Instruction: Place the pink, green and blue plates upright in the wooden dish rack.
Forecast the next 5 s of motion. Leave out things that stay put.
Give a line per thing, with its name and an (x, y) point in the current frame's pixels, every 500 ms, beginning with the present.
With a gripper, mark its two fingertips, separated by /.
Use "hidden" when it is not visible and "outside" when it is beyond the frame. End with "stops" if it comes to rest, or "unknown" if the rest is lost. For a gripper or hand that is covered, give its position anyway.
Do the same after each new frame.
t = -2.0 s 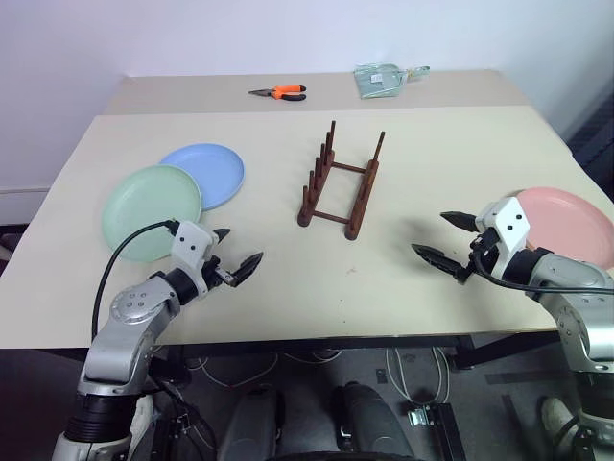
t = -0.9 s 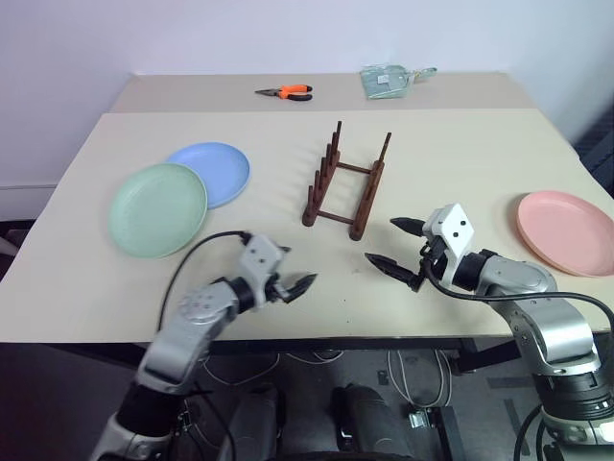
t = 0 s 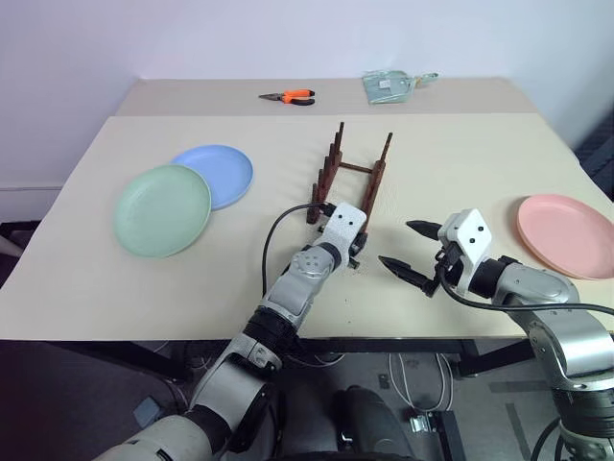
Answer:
wooden dish rack: (348, 186) (371, 188) (383, 198) (394, 207) (386, 189) (386, 182) (386, 182) (387, 183) (393, 183) stops
pink plate: (573, 236) (573, 236) (573, 236) (573, 236) (561, 229) (561, 229) (561, 229) (555, 186) (483, 68) (453, 108) (458, 129)
left gripper: (342, 217)/(365, 230) (341, 222)/(357, 233) (345, 236)/(356, 247) (349, 251)/(356, 260) (340, 217)/(345, 224) (332, 212)/(338, 218) (337, 247)/(342, 257) (338, 242)/(342, 253) (325, 242)/(330, 252) (322, 240)/(328, 250) (318, 238)/(325, 248)
right gripper: (405, 223)/(378, 255) (412, 230)/(392, 255) (422, 240)/(410, 255) (431, 250)/(428, 255) (428, 223)/(423, 227) (424, 209)/(419, 213) (529, 223)/(518, 242) (530, 196)/(528, 203) (475, 70)/(481, 76) (465, 88)/(470, 94) (509, 54)/(510, 65)

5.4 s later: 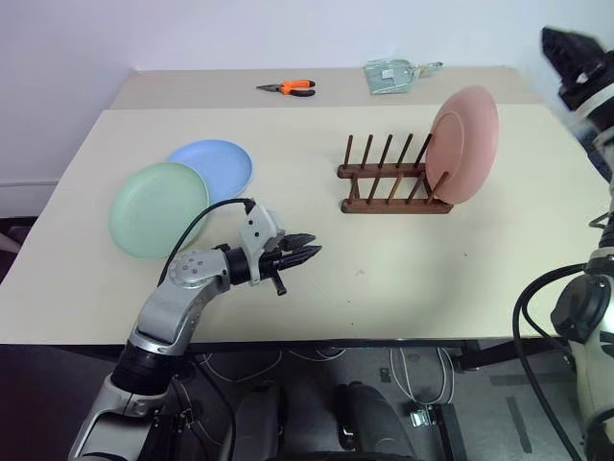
pink plate: (461, 145) (464, 146) (459, 147) (458, 147) (457, 147) (454, 146) (450, 145) (446, 144) (447, 144) stops
green plate: (159, 209) (162, 209) (160, 208) (174, 198) (252, 140) (310, 131) (356, 109) (401, 86) (417, 97) (414, 118) (412, 140)
left gripper: (316, 236)/(322, 247) (165, 208)/(171, 218) (132, 235)/(137, 244) (136, 228)/(140, 235) (194, 148)/(191, 156) (244, 144)/(244, 150) (262, 166)/(270, 175) (280, 189)/(296, 200) (264, 203)/(278, 215) (219, 201)/(229, 212) (174, 199)/(180, 208)
right gripper: (544, 28)/(543, 41) (394, 135)/(383, 160) (333, 207)/(327, 242) (342, 203)/(329, 251) (319, 159)/(311, 209) (310, 161)/(319, 190) (353, 130)/(359, 149) (395, 99)/(399, 108) (398, 94)/(396, 106) (375, 98)/(364, 120) (353, 103)/(332, 134)

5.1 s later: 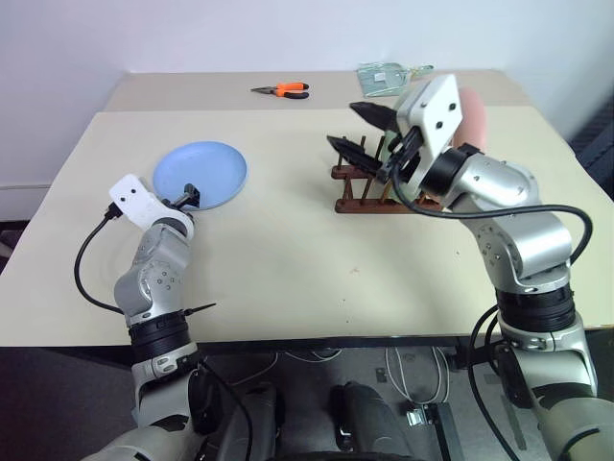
blue plate: (200, 176) (207, 169) (256, 141) (314, 107) (324, 84) (334, 62) (351, 84) (360, 108) (365, 103) (360, 95) (361, 129)
left gripper: (165, 199)/(170, 207) (173, 196)/(177, 202) (214, 165)/(216, 170) (260, 136)/(260, 143) (254, 161)/(264, 169) (248, 185)/(268, 196) (285, 215)/(306, 234) (298, 226)/(316, 249) (298, 228)/(316, 252) stops
right gripper: (348, 104)/(326, 136) (340, 120)/(320, 152) (330, 135)/(319, 172) (318, 140)/(319, 182) (322, 117)/(328, 140) (325, 95)/(336, 98) (345, 102)/(352, 101) (354, 110)/(360, 109) (361, 99)/(366, 98) (363, 95)/(367, 93) (363, 106)/(367, 104)

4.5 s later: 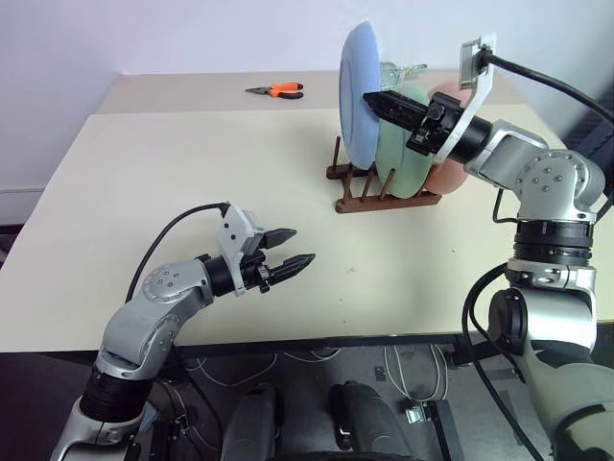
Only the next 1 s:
blue plate: (360, 95) (361, 129) (366, 140)
right gripper: (363, 95)/(367, 93) (363, 106)/(367, 104) (384, 96)/(401, 79)

